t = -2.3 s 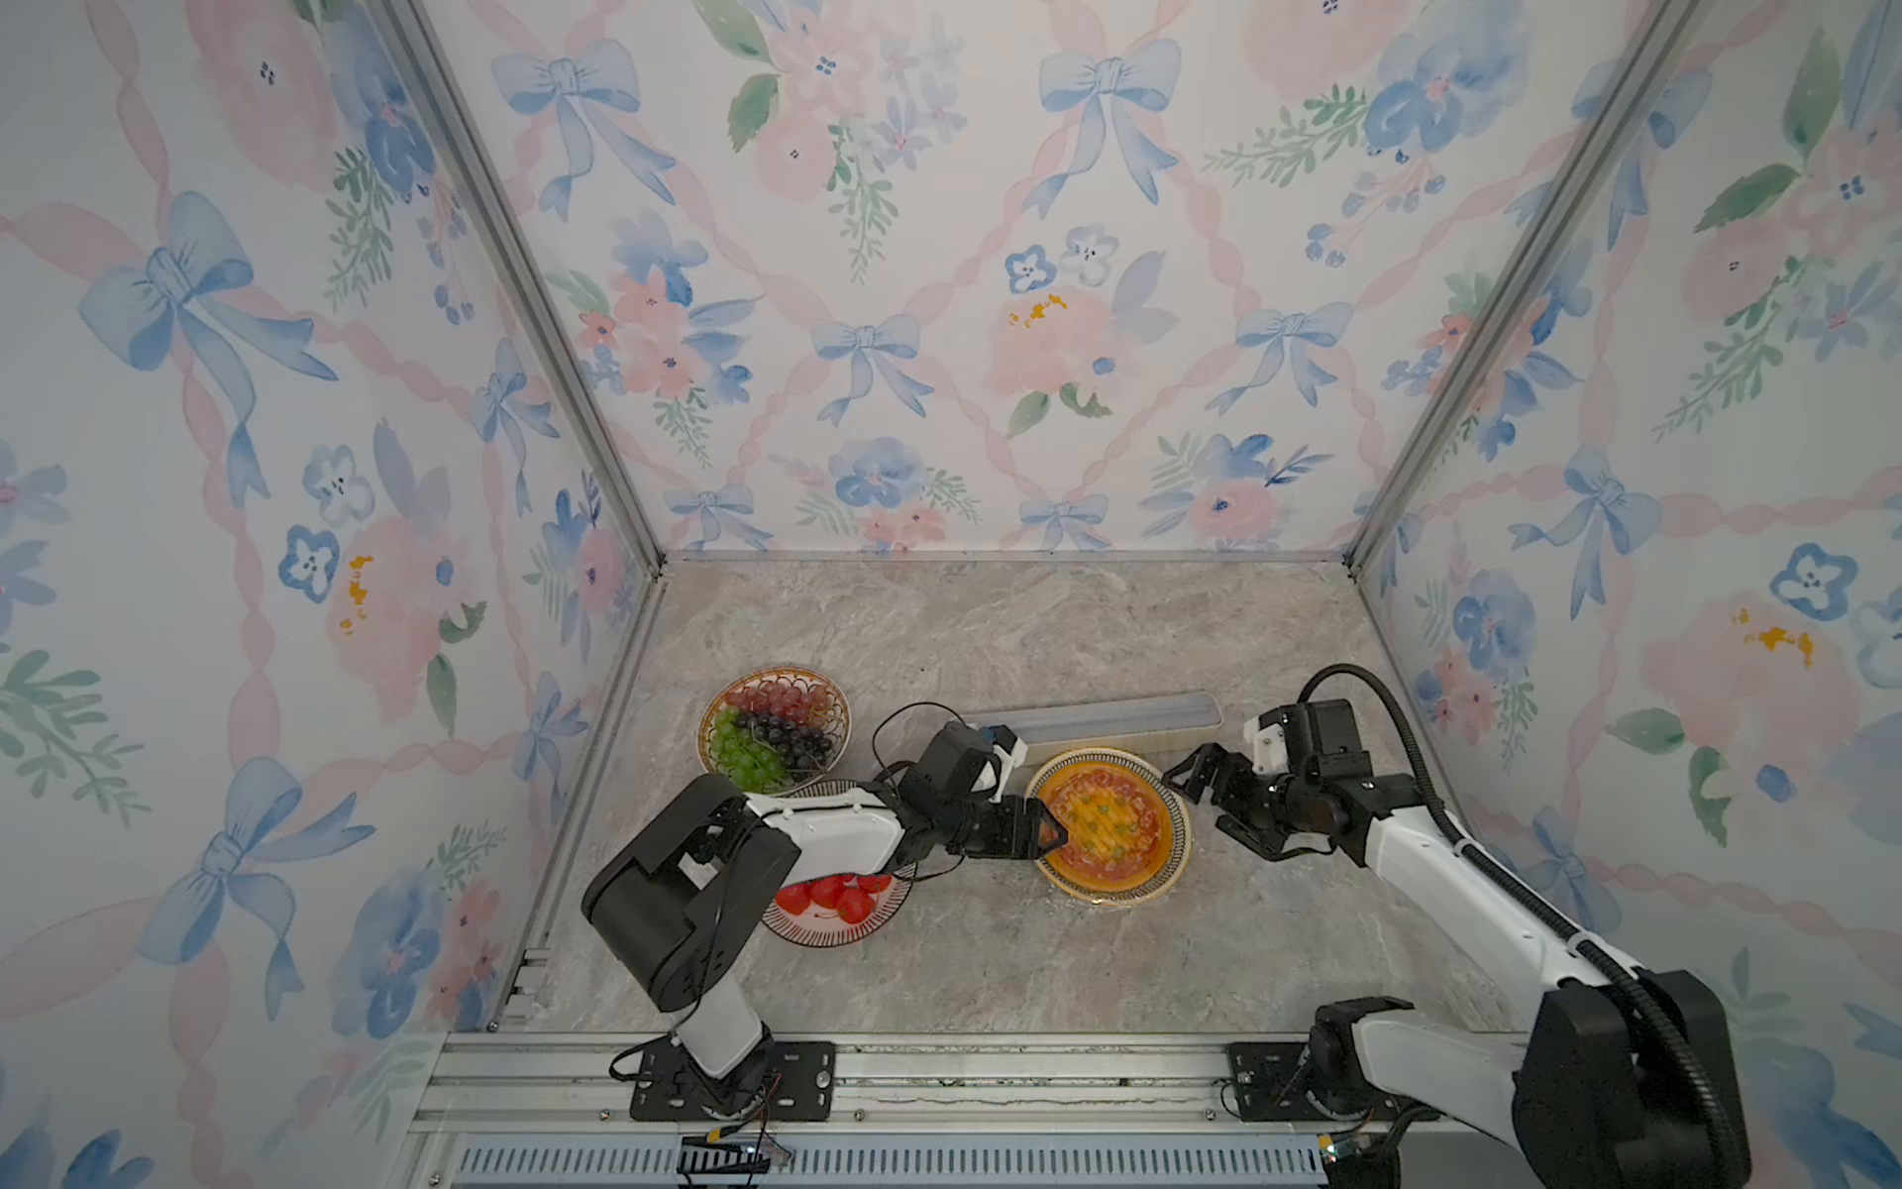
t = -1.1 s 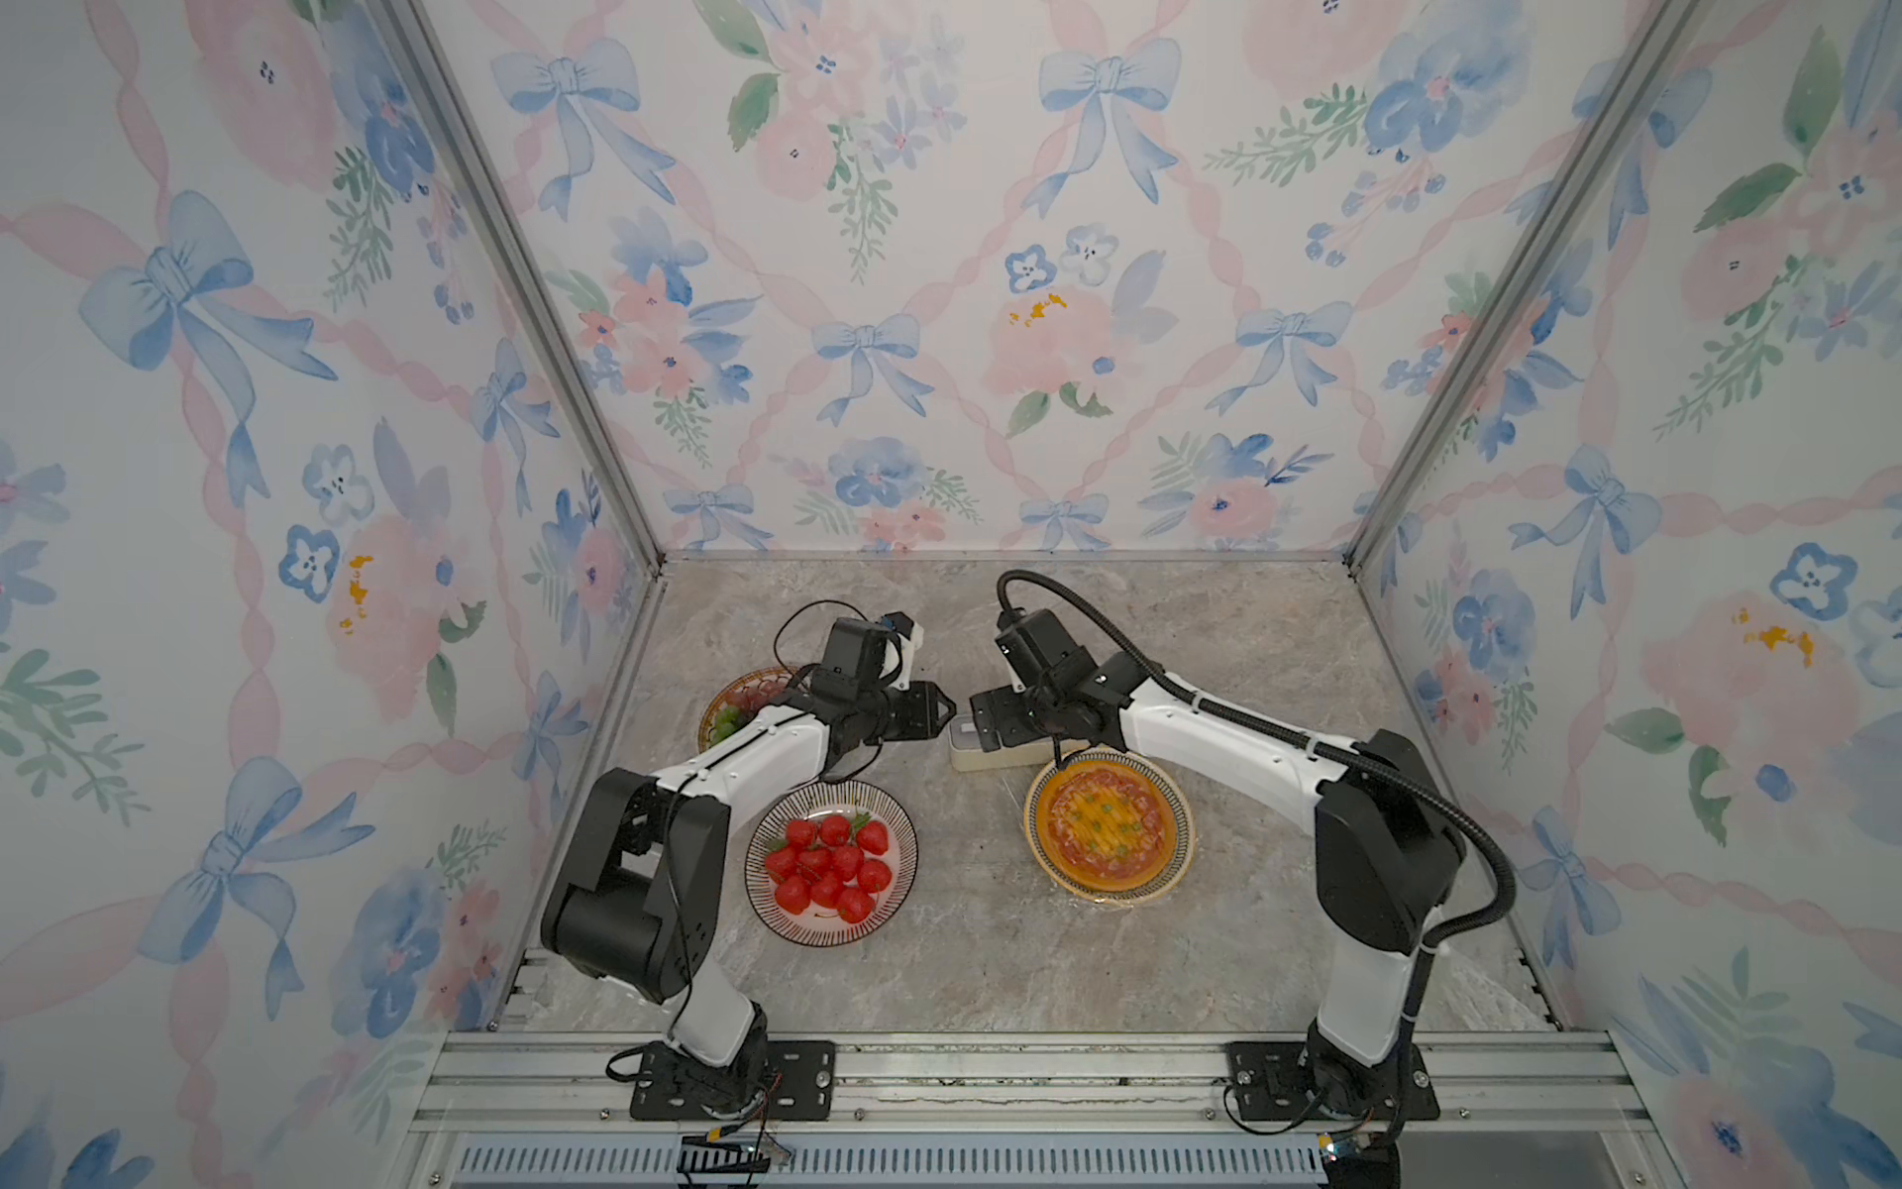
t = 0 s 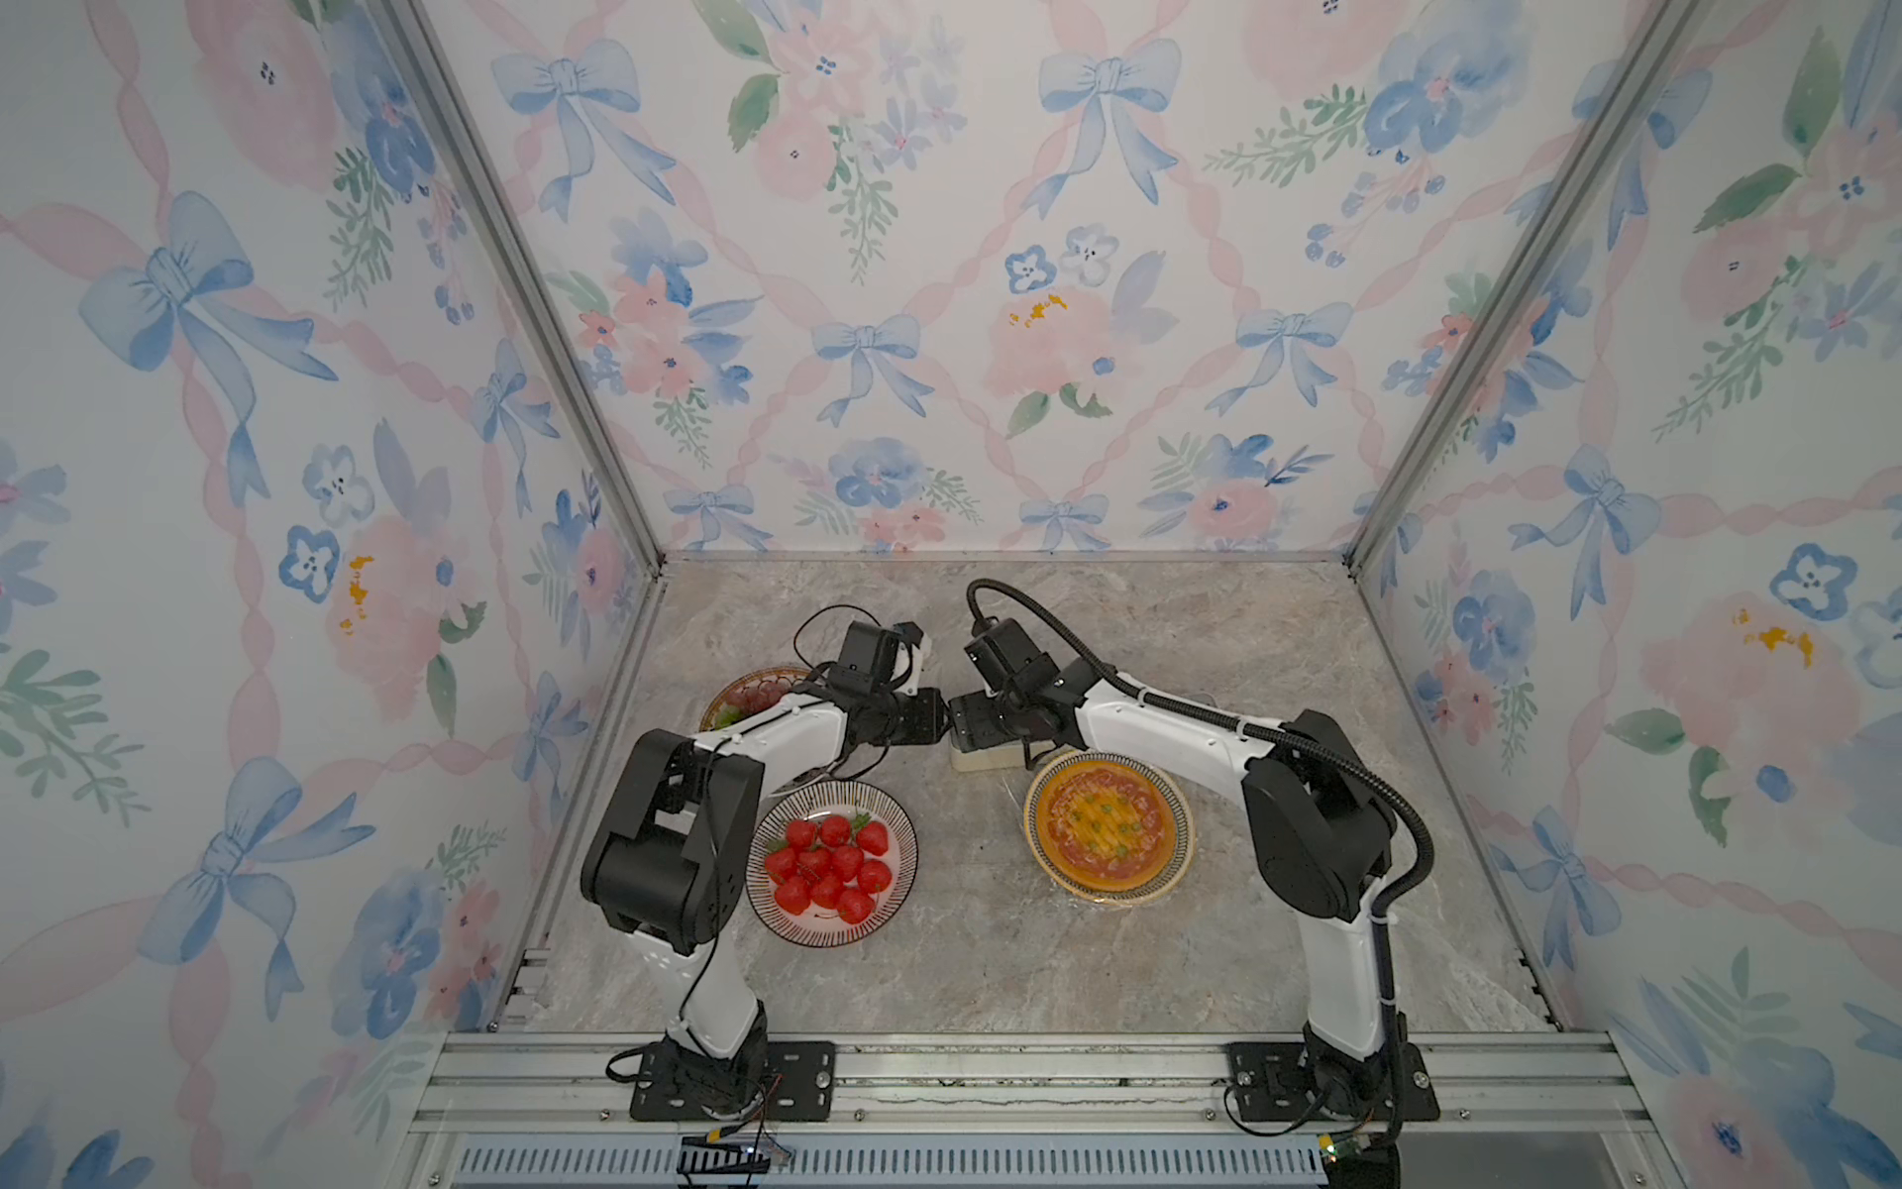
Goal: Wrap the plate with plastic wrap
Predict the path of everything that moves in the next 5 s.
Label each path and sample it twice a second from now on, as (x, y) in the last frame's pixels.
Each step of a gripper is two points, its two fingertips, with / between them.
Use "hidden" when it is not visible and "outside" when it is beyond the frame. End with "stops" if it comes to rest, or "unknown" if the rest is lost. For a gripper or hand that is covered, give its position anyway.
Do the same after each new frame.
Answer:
robot's right gripper: (959, 721)/(1017, 705) (966, 717)/(1024, 700) (996, 712)/(1055, 696) (1064, 706)/(1125, 692) (1133, 699)/(1196, 691) (1102, 686)/(1172, 671) (1089, 706)/(1156, 687) (1114, 702)/(1183, 687) (1167, 699)/(1239, 691) (1203, 693)/(1276, 693) (1199, 714)/(1260, 742)

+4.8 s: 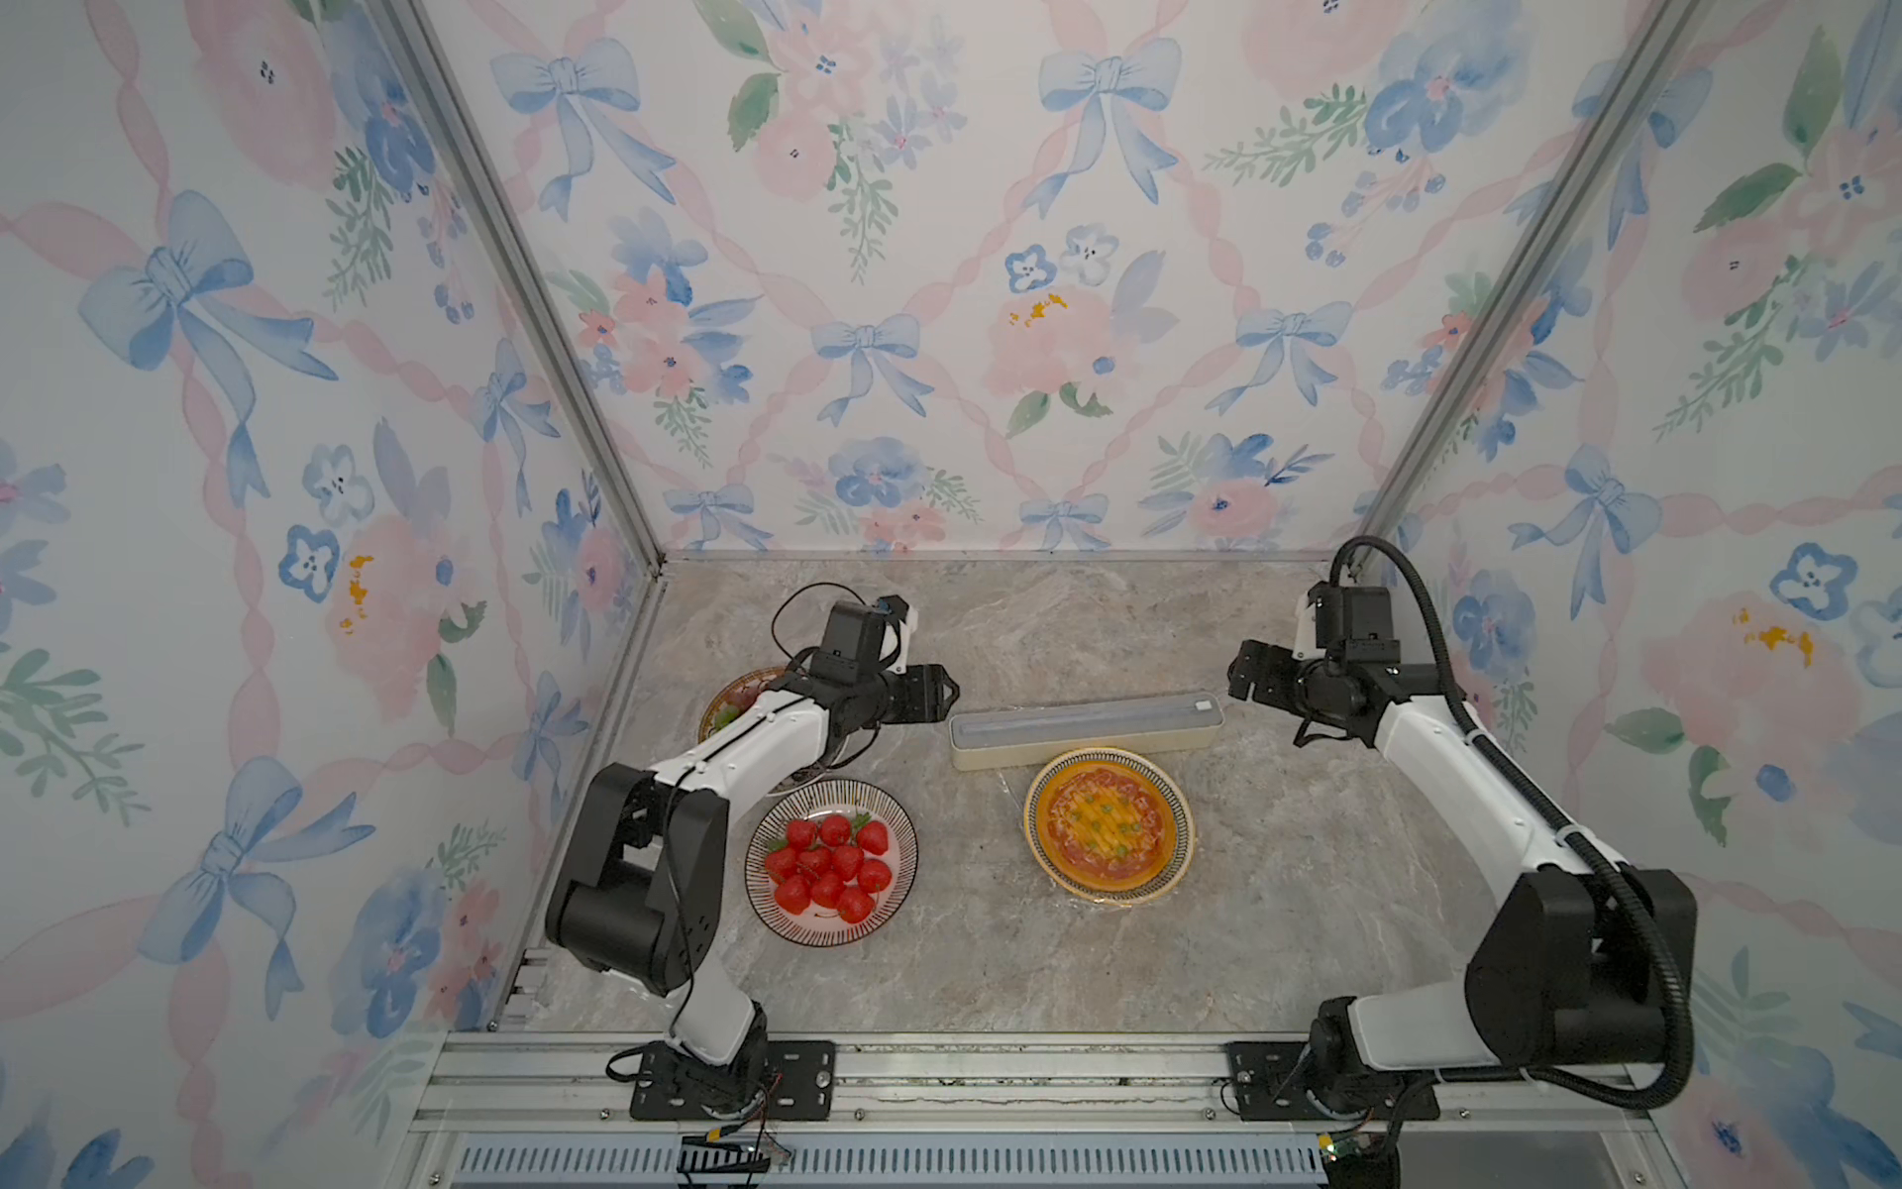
long plastic wrap dispenser: (1088, 728) (1091, 712) (1095, 696) stops
robot's left gripper: (917, 696)/(959, 694) (951, 779)/(998, 776) (970, 729)/(1017, 721) (942, 690)/(986, 684) (1021, 747)/(1064, 754) (1022, 775)/(1065, 782) (1027, 817)/(1068, 822) (1038, 826)/(1074, 827) (1026, 803)/(1061, 802) (1010, 799)/(1045, 797) (1010, 799)/(1045, 797)
robot's right gripper: (1229, 672)/(1300, 692) (1174, 713)/(1222, 748) (1171, 685)/(1210, 725) (1186, 662)/(1232, 695) (1088, 716)/(1141, 723) (1087, 734)/(1140, 742) (1095, 762)/(1148, 772) (1108, 784)/(1153, 801) (1164, 766)/(1217, 788) (1144, 809)/(1207, 829) (1135, 821)/(1198, 840)

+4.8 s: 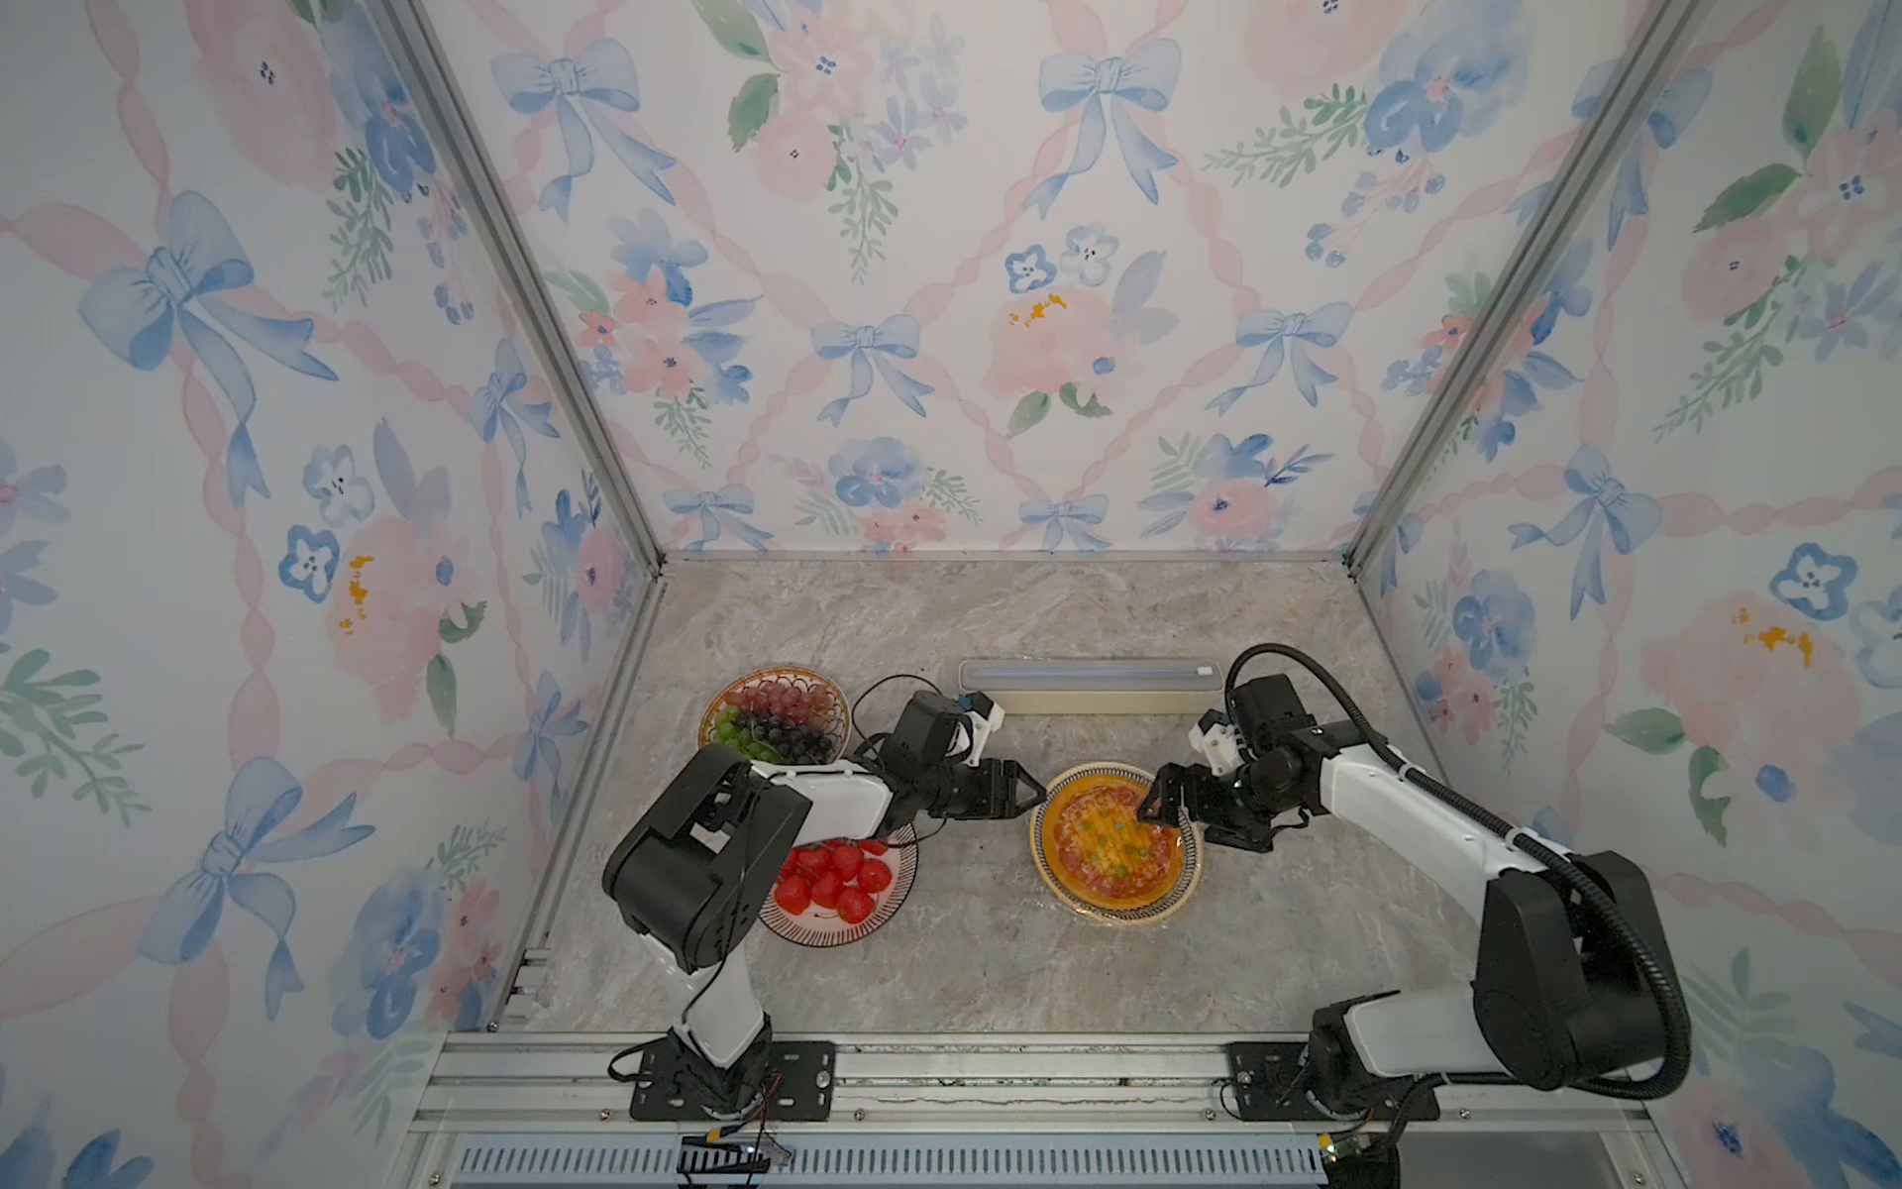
robot's left gripper: (1010, 799)/(1045, 797) (1010, 799)/(1045, 797) (988, 770)/(1023, 769) (1018, 802)/(1045, 804) (1013, 811)/(1041, 812) (1021, 829)/(1051, 831) (1027, 808)/(1059, 810) (1002, 750)/(1040, 751) (975, 803)/(1014, 802) (1019, 865)/(1060, 868) (1038, 898)/(1080, 900)
robot's right gripper: (1140, 817)/(1204, 837) (1122, 825)/(1184, 844) (1130, 812)/(1185, 839) (1139, 820)/(1196, 847) (1140, 824)/(1198, 850) (1128, 824)/(1186, 846) (1106, 816)/(1156, 844) (1164, 793)/(1214, 826) (1196, 782)/(1243, 822) (1193, 786)/(1237, 822) (1142, 775)/(1197, 797)

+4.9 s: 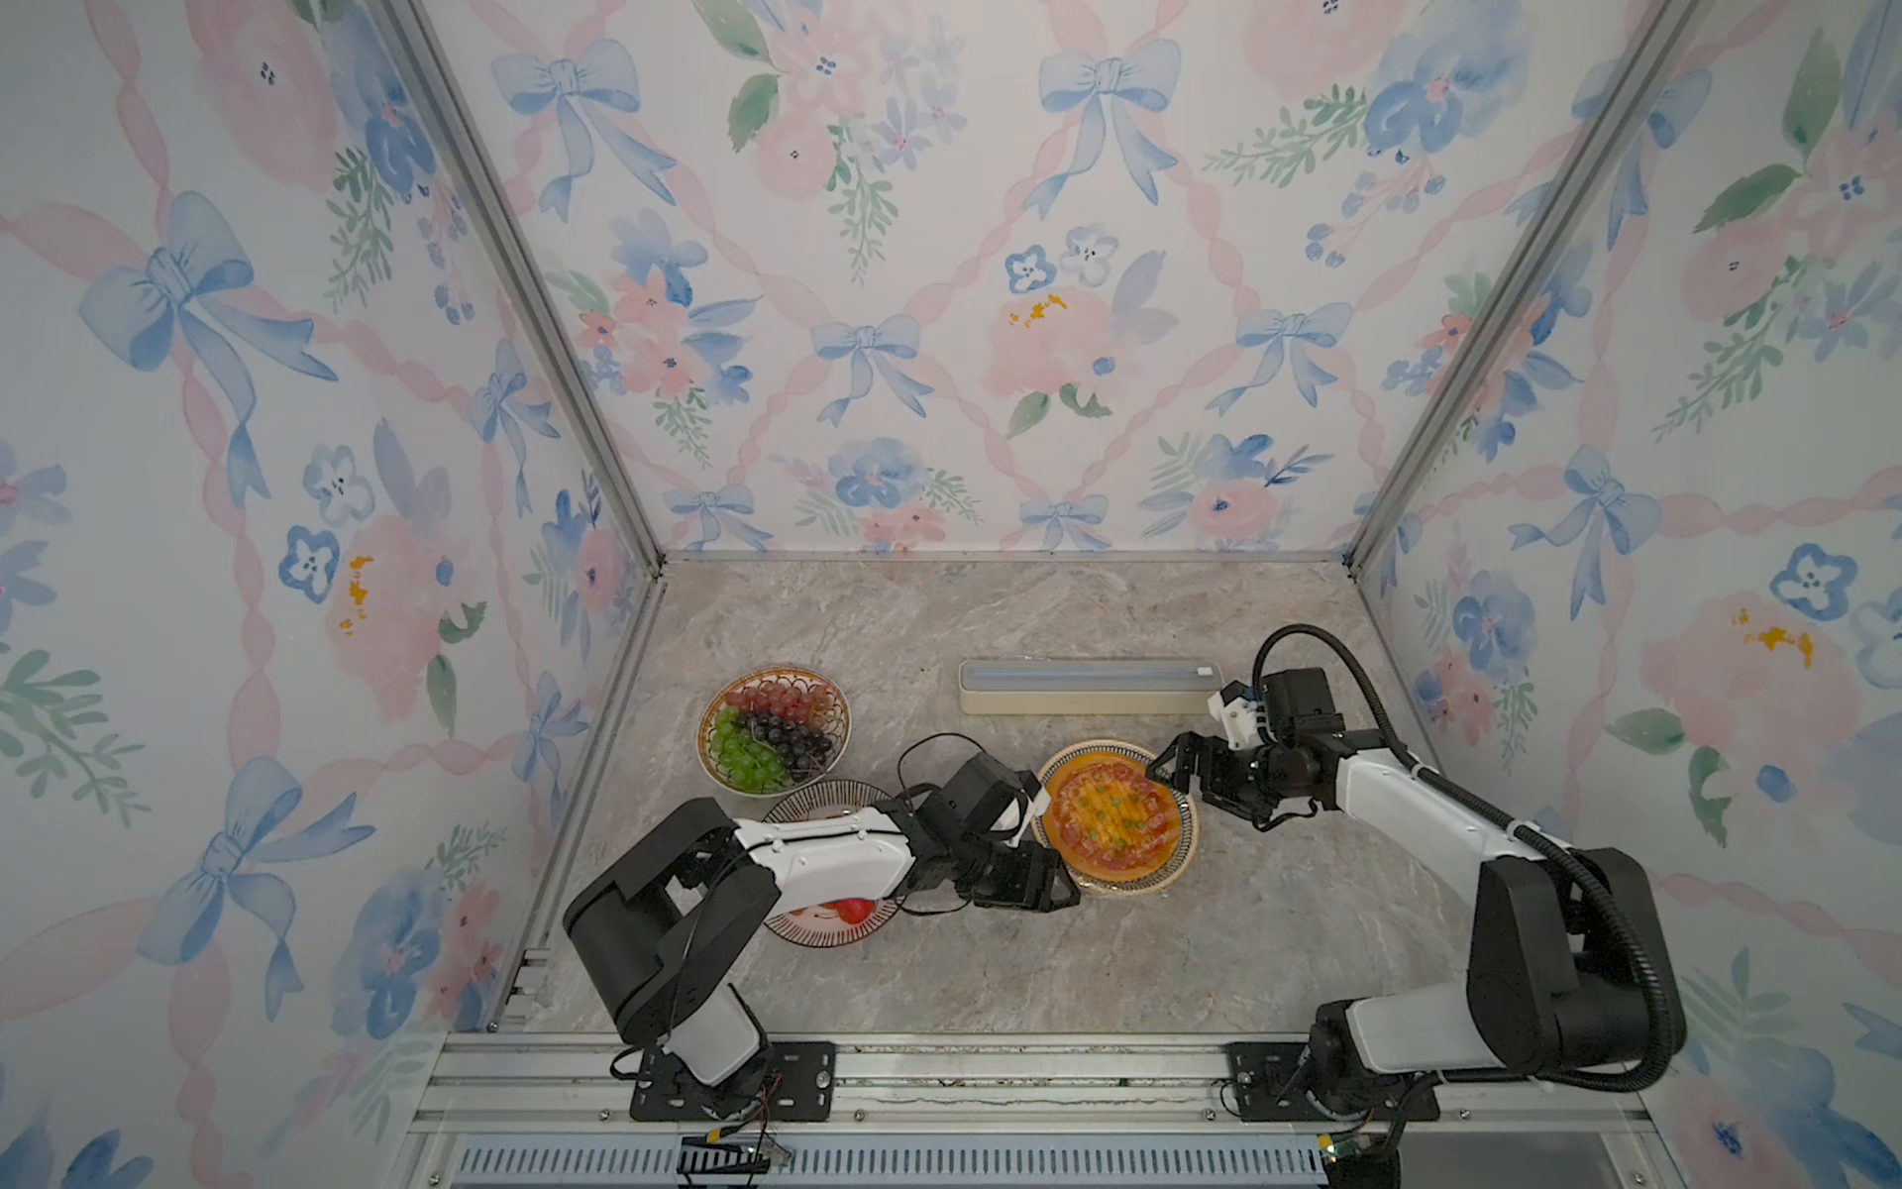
robot's left gripper: (1035, 897)/(1077, 899) (1056, 881)/(1097, 882) (1036, 833)/(1075, 829) (1019, 827)/(1060, 823) (1030, 833)/(1070, 830) (1040, 814)/(1079, 810) (1028, 794)/(1068, 789) (1027, 795)/(1066, 791) (1035, 811)/(1070, 809) stops
robot's right gripper: (1148, 774)/(1202, 797) (1116, 798)/(1170, 820) (1136, 817)/(1184, 850) (1194, 803)/(1243, 844) (1131, 767)/(1183, 795) (1115, 787)/(1163, 818) (1169, 784)/(1216, 822) (1162, 788)/(1218, 819) (1113, 775)/(1160, 809) (1148, 773)/(1184, 816) (1161, 792)/(1199, 836)

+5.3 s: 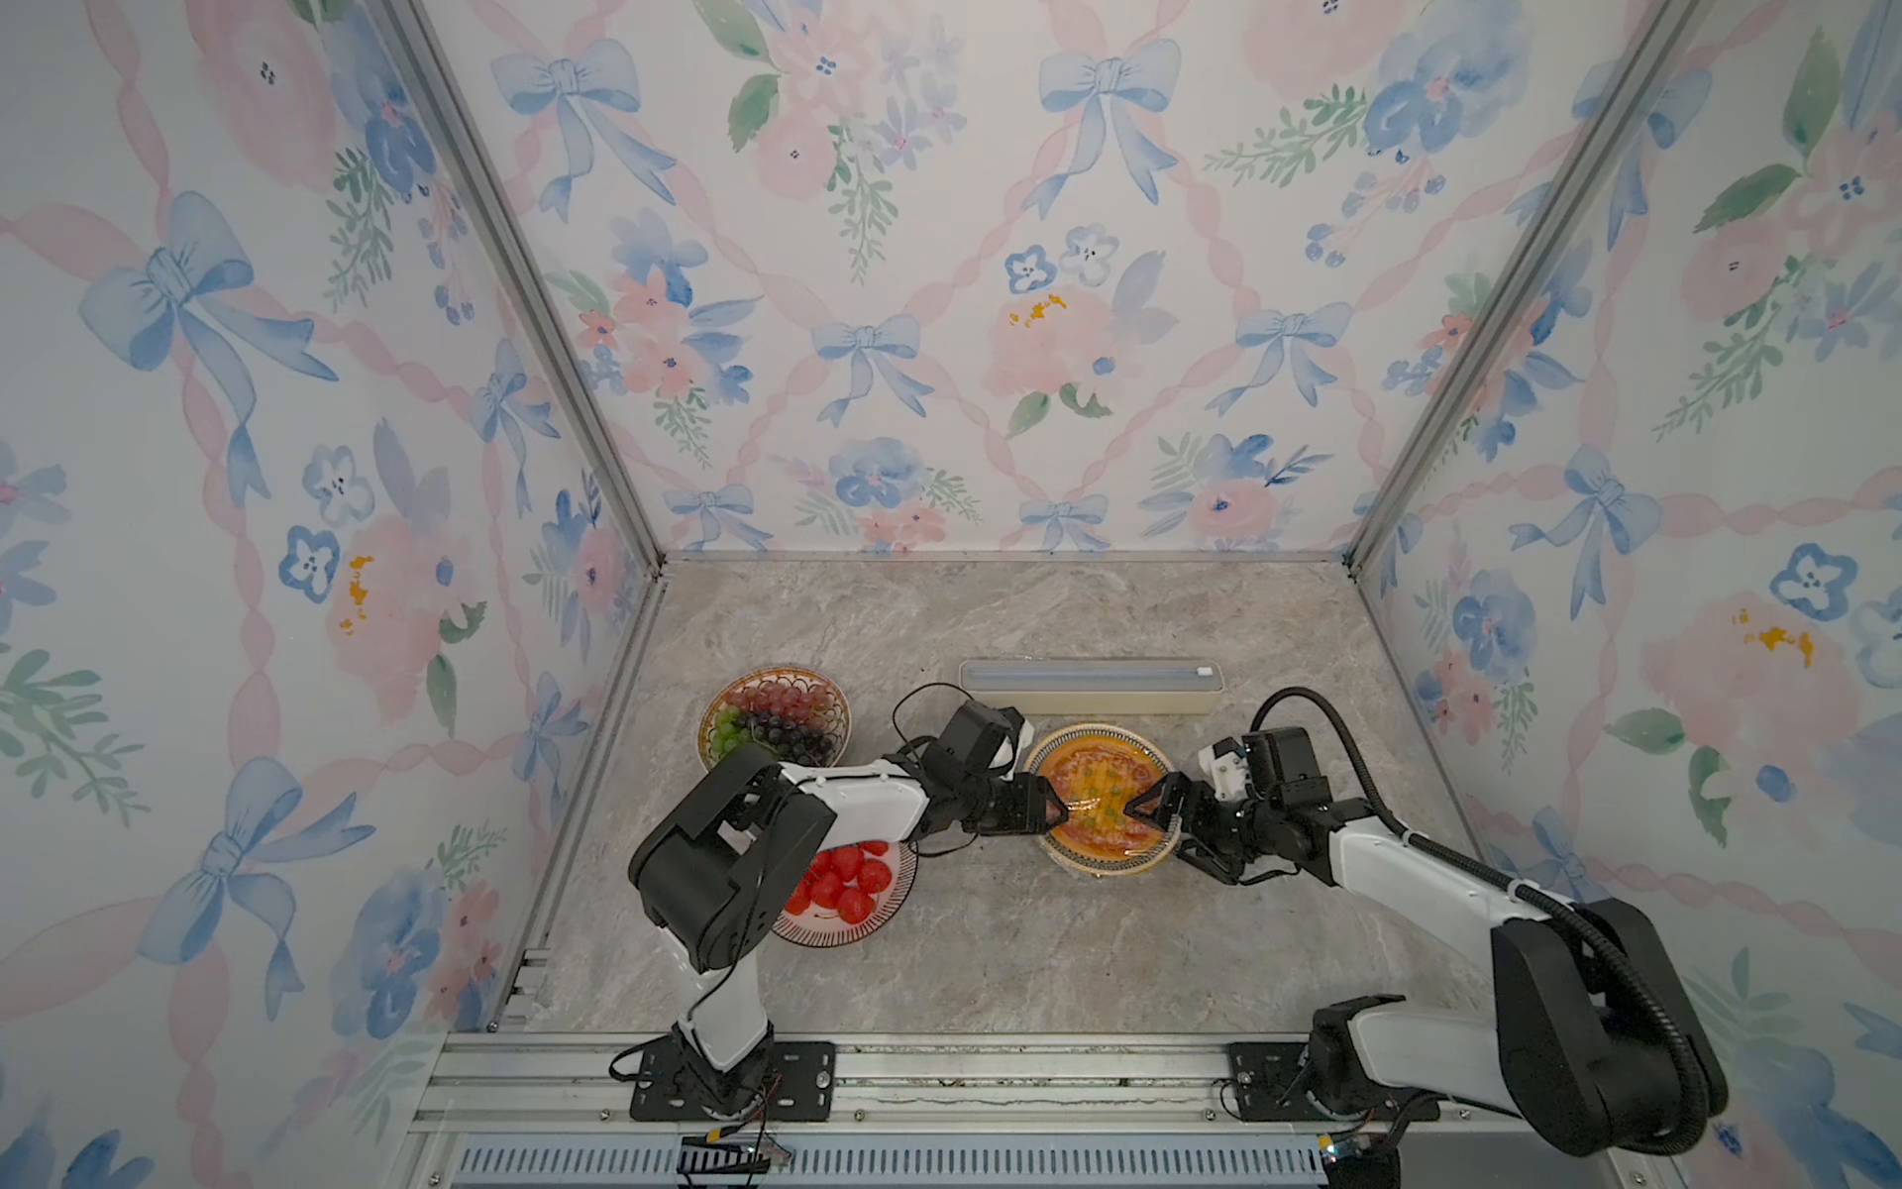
plate with pizza: (1106, 797) (1106, 794) (1104, 794) (1103, 794) (1121, 792) (1152, 790) (1183, 788) (1183, 788) (1183, 788) (1207, 788) (1247, 788)
robot's left gripper: (1034, 818)/(1068, 817) (1038, 824)/(1074, 823) (1017, 803)/(1057, 799) (1006, 770)/(1045, 765) (1004, 788)/(1044, 782) (1042, 819)/(1084, 818) (1124, 835)/(1166, 840) (1027, 791)/(1071, 792) (887, 747)/(933, 738) (802, 743)/(856, 728) (724, 792)/(791, 756)
robot's right gripper: (1127, 811)/(1172, 850) (1114, 788)/(1157, 830) (1180, 780)/(1226, 822) (1134, 750)/(1180, 785) (1127, 744)/(1166, 785) (1190, 742)/(1242, 780) (1234, 751)/(1292, 791) (1123, 734)/(1197, 735) (1069, 763)/(1136, 741) (1144, 778)/(1212, 757) (1185, 759)/(1258, 746)

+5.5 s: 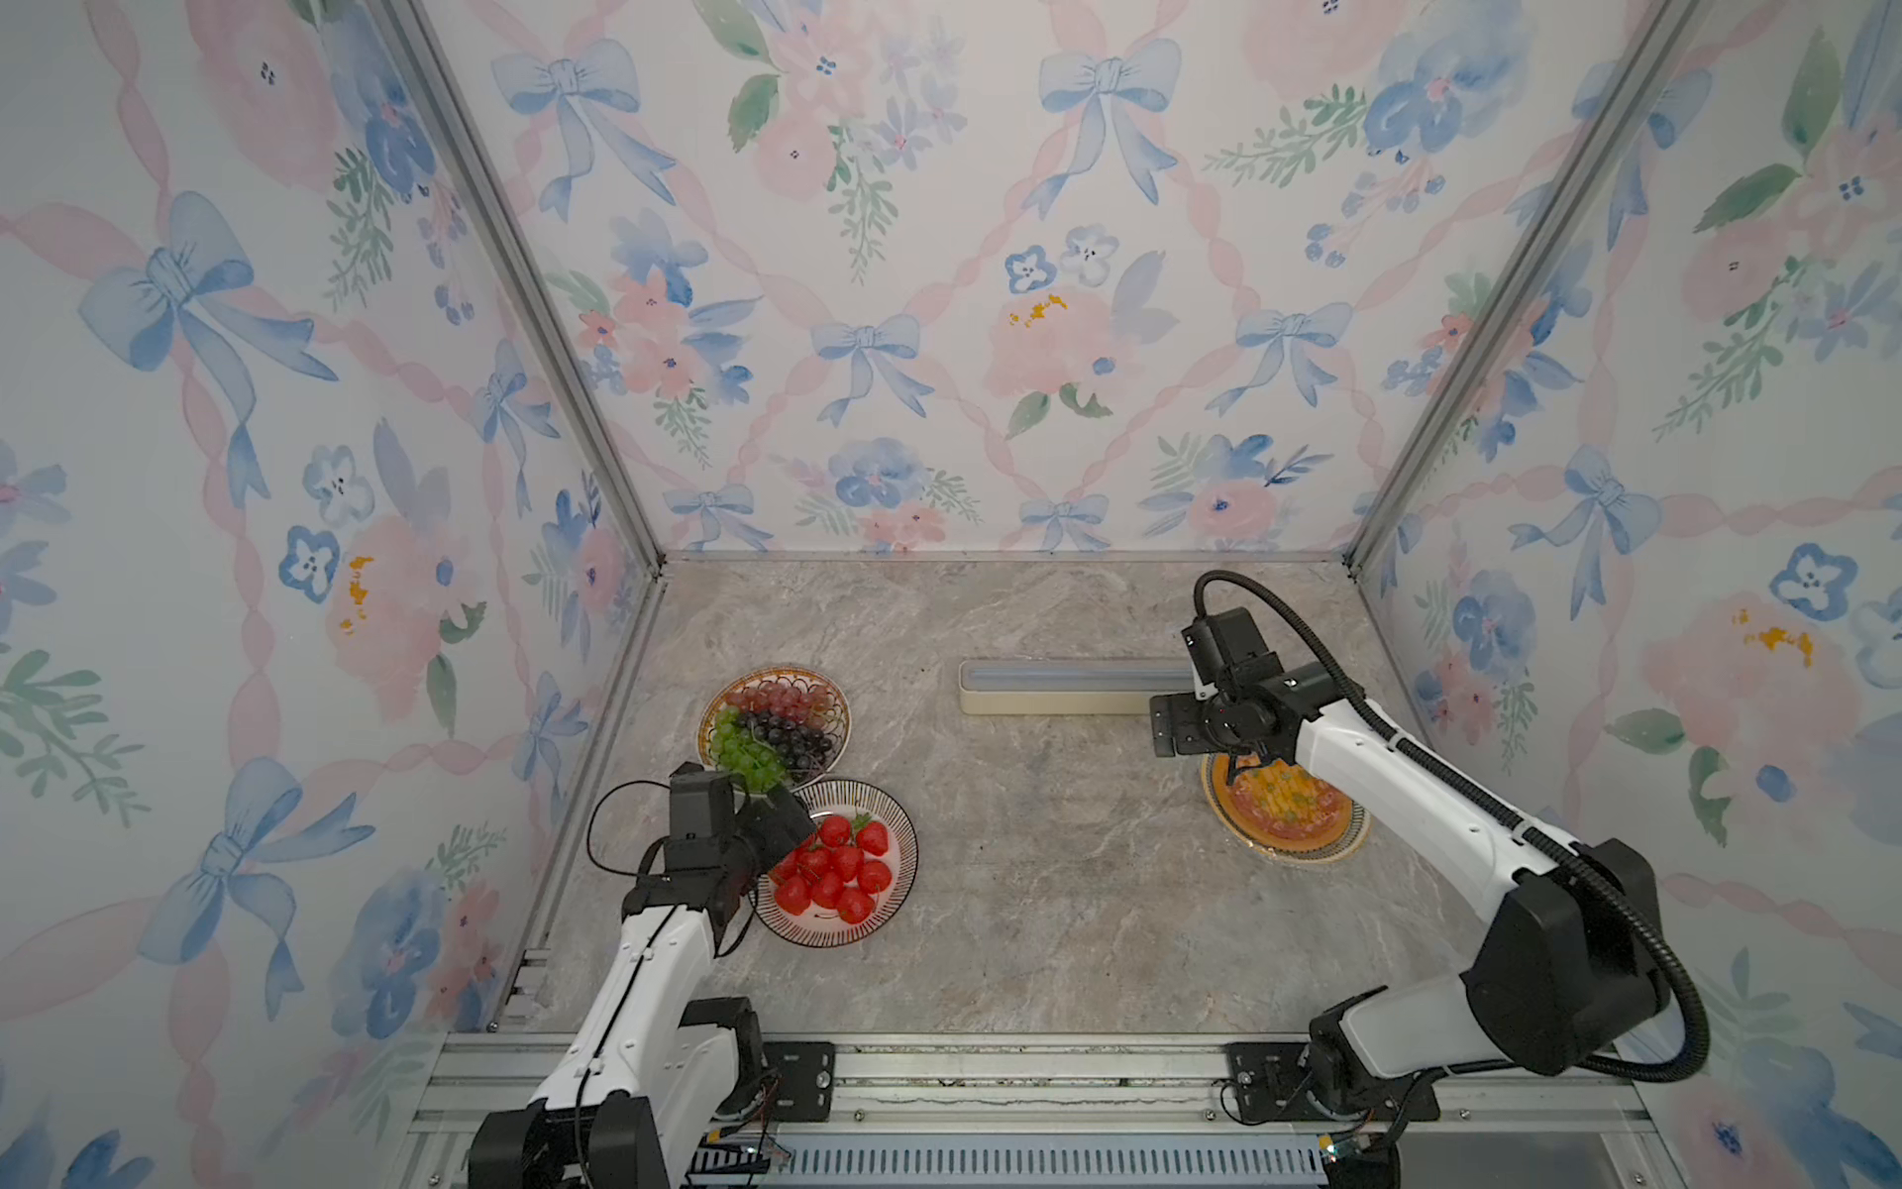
plate of strawberries: (829, 862) (924, 838) (1018, 813) (1048, 805) stops
robot's left gripper: (747, 853)/(802, 804) (832, 860)/(884, 816) (945, 820)/(1002, 790) (987, 793)/(1045, 773) (968, 629)/(1003, 635) (994, 640)/(1023, 660) (1011, 649)/(1033, 666) stops
robot's right gripper: (1160, 728)/(1236, 722) (1159, 726)/(1235, 723) (1147, 725)/(1221, 724) (1149, 703)/(1217, 704) (1126, 673)/(1184, 657) (1108, 667)/(1155, 645) (1100, 663)/(1145, 643) (1084, 658)/(1126, 635) (1061, 663)/(1097, 635) (1051, 668)/(1083, 644) (1090, 668)/(1117, 651)

